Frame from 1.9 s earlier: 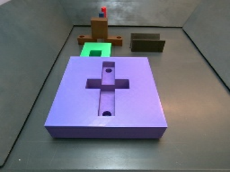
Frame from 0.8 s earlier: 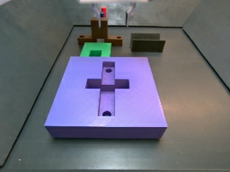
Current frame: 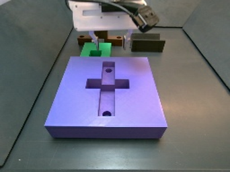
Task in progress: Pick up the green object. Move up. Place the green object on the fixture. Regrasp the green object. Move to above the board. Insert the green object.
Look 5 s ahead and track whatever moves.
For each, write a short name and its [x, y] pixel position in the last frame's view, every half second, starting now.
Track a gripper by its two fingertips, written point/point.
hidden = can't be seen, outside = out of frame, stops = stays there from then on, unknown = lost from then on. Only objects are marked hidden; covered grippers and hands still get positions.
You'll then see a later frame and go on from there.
green U-shaped block: [96, 53] [96, 53] [96, 53] [96, 53] [97, 53] [96, 53] [95, 51] [95, 40] [94, 36] [103, 32] [117, 28]
gripper: [124, 49]/[99, 50] [122, 54]/[98, 55] [120, 58]/[97, 57] [119, 61]/[96, 60] [112, 60]/[102, 60] [110, 61]/[100, 61] [111, 59]/[100, 58] [111, 49]/[100, 49] [110, 44]/[99, 43] [120, 40]/[108, 39] [135, 31]/[122, 31]

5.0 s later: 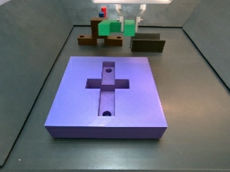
green U-shaped block: [117, 28] [129, 24] [135, 17] [138, 21] [142, 23] [147, 28] [148, 31] [149, 34] [150, 36] stops
gripper: [135, 31]/[122, 31] [148, 24]/[135, 24] [154, 13]/[142, 13] [156, 17]/[144, 17] [159, 21]/[148, 22] [164, 24]/[153, 24] [168, 31]/[157, 31] [168, 34]/[157, 34] [174, 34]/[150, 34] [180, 22]/[154, 23] [183, 24]/[157, 24]

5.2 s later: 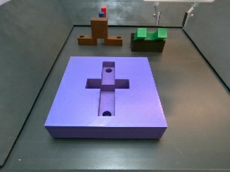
green U-shaped block: [150, 37] [150, 37] [150, 37] [150, 37] [150, 37] [150, 37] [150, 37] [152, 35] [153, 32] [154, 26] [159, 10]
gripper: [184, 25]/[158, 24] [183, 24]/[157, 23] [178, 19]/[153, 18] [173, 25]/[151, 27] [174, 28]/[152, 30] [174, 33]/[152, 34] [173, 35]/[151, 35] [167, 34]/[157, 34] [167, 31]/[157, 30] [168, 29]/[158, 29] [174, 14]/[163, 13]

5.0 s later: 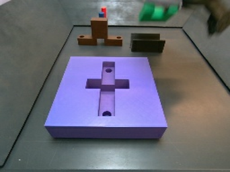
green U-shaped block: [159, 10] hidden hidden hidden hidden [115, 13] [118, 38] [111, 58] [108, 67] stops
gripper: [174, 14]/[163, 13] outside outside outside outside outside [147, 25]/[126, 25] [137, 49]/[118, 50] [131, 58]/[114, 60] stops

